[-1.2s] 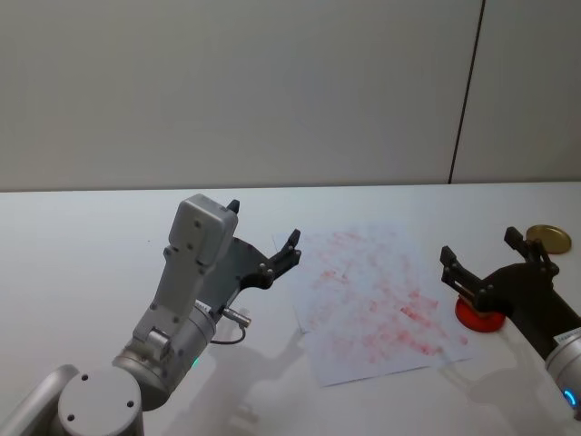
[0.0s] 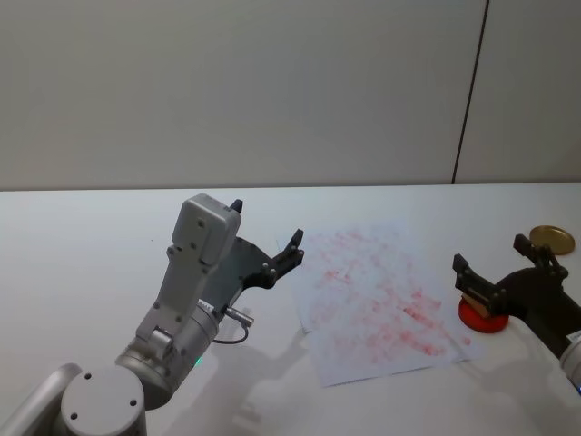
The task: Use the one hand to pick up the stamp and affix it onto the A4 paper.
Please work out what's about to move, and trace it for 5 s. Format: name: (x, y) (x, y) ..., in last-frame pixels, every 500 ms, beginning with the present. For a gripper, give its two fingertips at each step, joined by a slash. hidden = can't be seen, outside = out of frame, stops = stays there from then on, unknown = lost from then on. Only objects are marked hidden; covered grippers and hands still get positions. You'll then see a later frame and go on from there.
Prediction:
wooden block stamp: (481, 298) (481, 298) (481, 298) (481, 298) (481, 297) (470, 286) (447, 275) (416, 292) (403, 314) (402, 325) (405, 326)
robot's right gripper: (454, 261)/(511, 240) (461, 278)/(514, 258) (457, 292)/(506, 273) (454, 297)/(497, 280) (467, 294)/(488, 286) (472, 283)/(483, 279) (442, 270)/(452, 265) (406, 291)/(416, 284) (394, 315)/(403, 308) (394, 324)/(403, 317) (398, 325)/(407, 319)

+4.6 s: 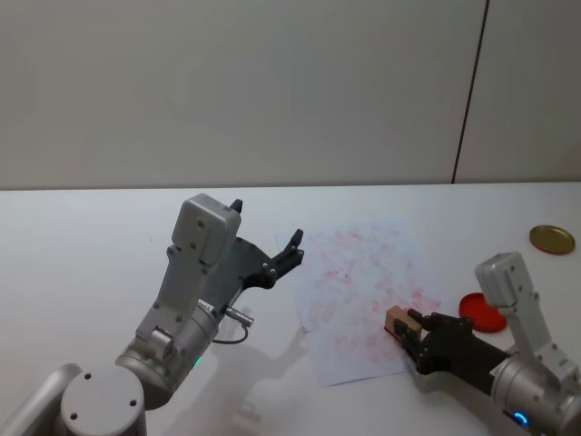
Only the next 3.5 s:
wooden block stamp: (402, 326) (406, 326) (426, 297) (447, 267) (474, 277) (487, 291) (489, 297) (491, 302)
robot's right gripper: (395, 325)/(404, 318) (398, 326)/(408, 319) (404, 300)/(415, 294) (441, 266)/(452, 260) (469, 276)/(480, 270) (478, 288)/(489, 283) (479, 295)/(494, 288) (466, 296)/(505, 278)

